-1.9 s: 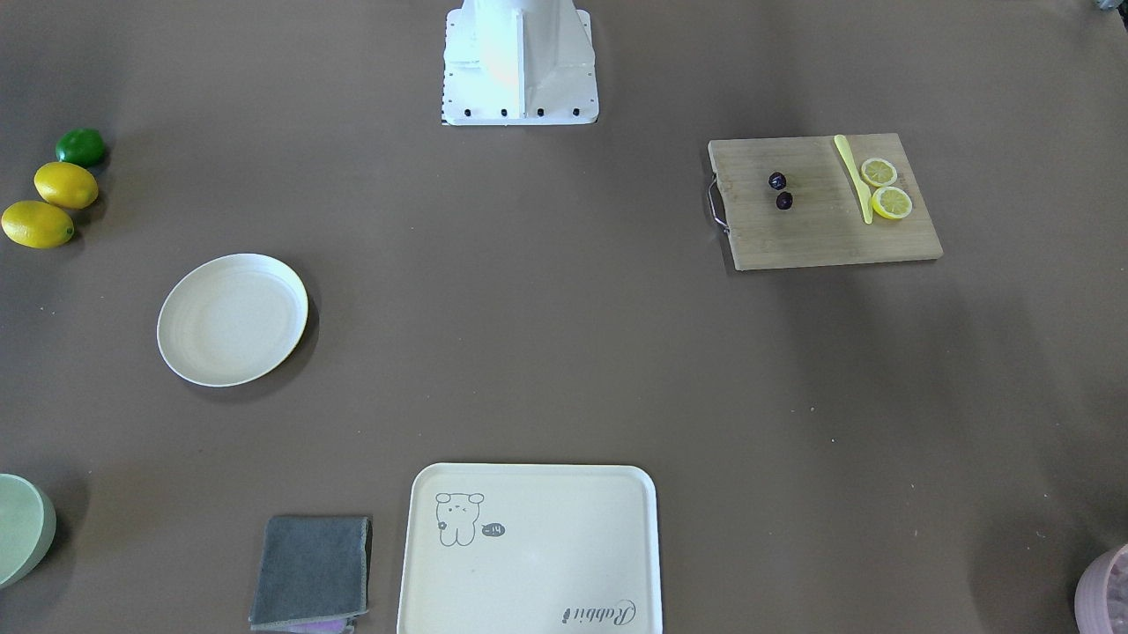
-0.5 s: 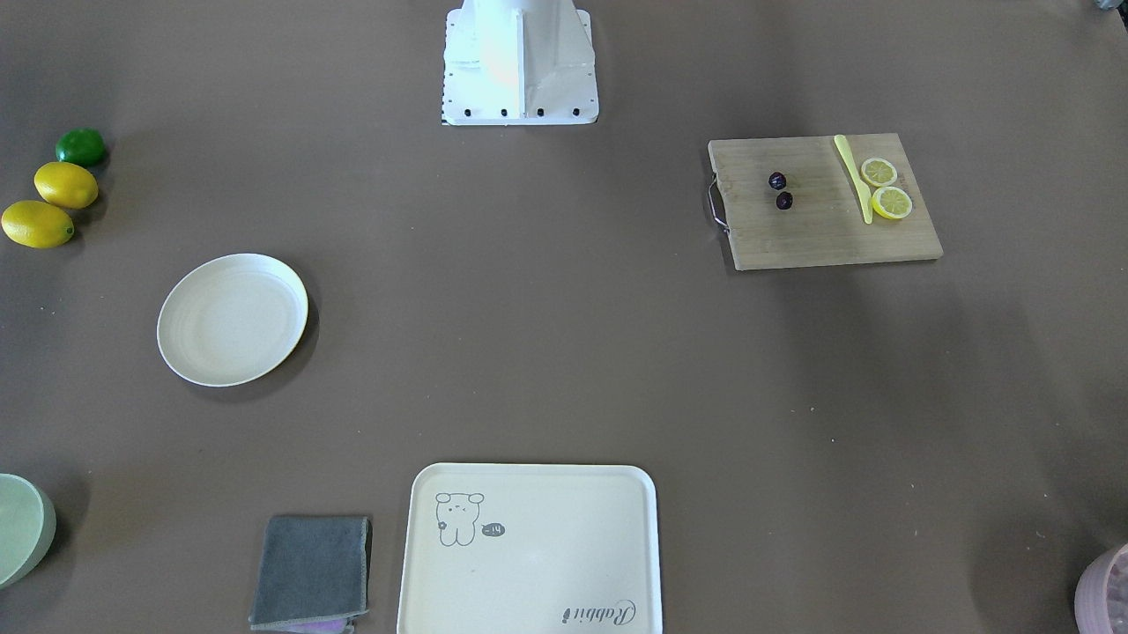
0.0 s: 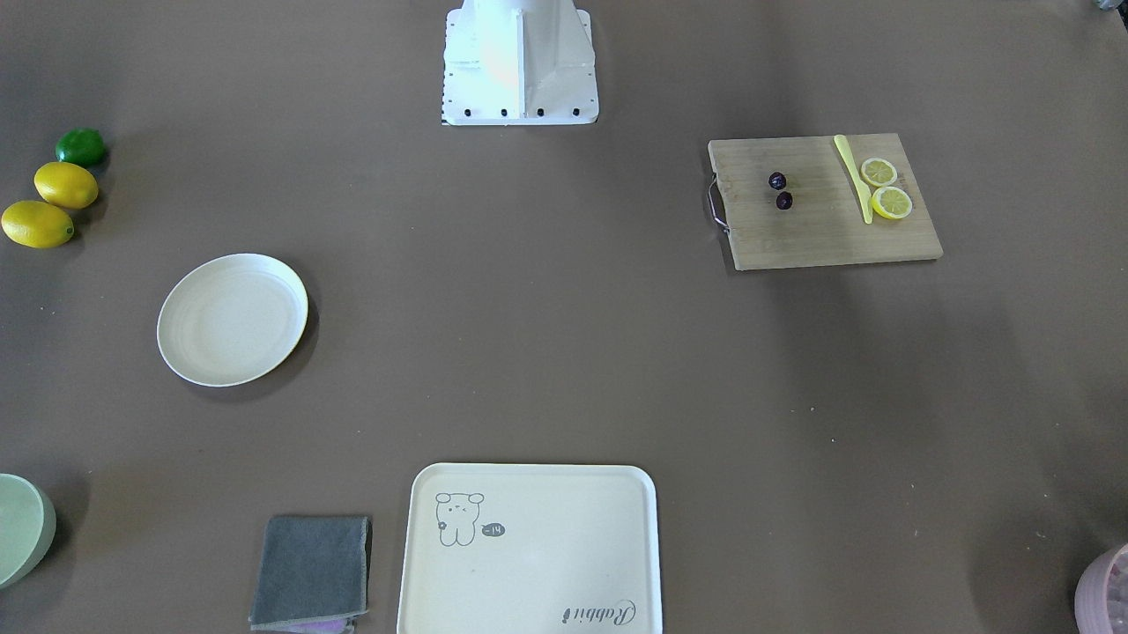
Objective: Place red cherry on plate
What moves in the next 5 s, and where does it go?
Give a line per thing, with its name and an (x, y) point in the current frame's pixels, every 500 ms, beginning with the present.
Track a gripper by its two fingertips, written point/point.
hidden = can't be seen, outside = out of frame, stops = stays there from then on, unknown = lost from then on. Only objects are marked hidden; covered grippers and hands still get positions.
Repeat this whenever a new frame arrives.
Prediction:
round white plate: (233, 319) (233, 319) (233, 319) (233, 319) (233, 319) (235, 319) (263, 320) (292, 321) (340, 315) (429, 295) (495, 277)
robot's left gripper: outside outside outside/(1124, 122) (1114, 159)/(1058, 141) (992, 174)/(944, 162) (929, 185)/(881, 175) (912, 187)/(864, 177) (893, 188)/(846, 182) (846, 191)/(801, 190) (814, 194)/(776, 193) (796, 198)/(765, 197)
robot's right gripper: outside outside outside (26, 219)/outside (118, 281)/(56, 296) (173, 321)/(119, 333) (189, 324)/(145, 335) (192, 328)/(184, 330) (291, 316)/(287, 317) (397, 289)/(394, 289) (449, 269)/(446, 270)

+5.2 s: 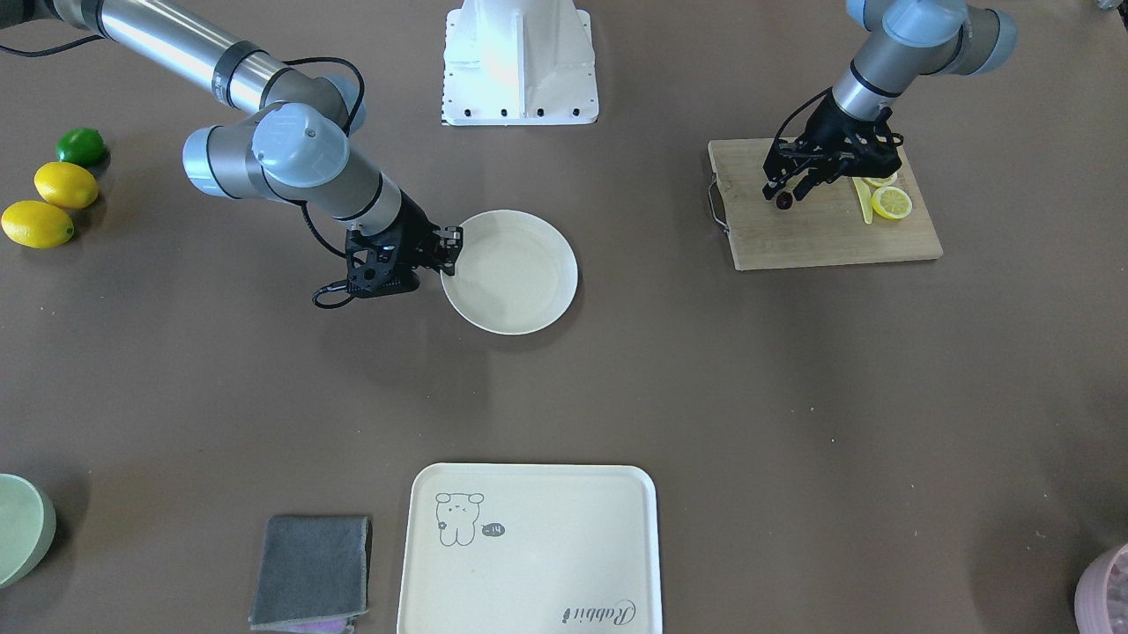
round white plate: (509, 271) (518, 266) (527, 260) stops
pair of dark red cherries: (781, 190) (780, 191) (779, 192) (727, 195) (663, 199) (602, 204) (565, 227) (534, 246) stops
robot's left gripper: (793, 199)/(766, 198) (790, 202)/(770, 201) (786, 203)/(775, 202) (775, 202)/(769, 202) (695, 209)/(689, 208) (591, 219)/(584, 219) (551, 246)/(543, 246) (542, 249)/(529, 250) (574, 246)/(528, 247) (747, 259)/(677, 250) (1085, 278)/(1006, 251)
robot's right gripper: (457, 265)/(454, 265) (464, 259)/(461, 260) (470, 258)/(459, 260) (476, 251)/(424, 262) (374, 271)/(318, 280) (233, 292)/(174, 305) (159, 285)/(99, 300) (151, 283)/(91, 297) (122, 282)/(60, 296) (3, 276)/outside outside

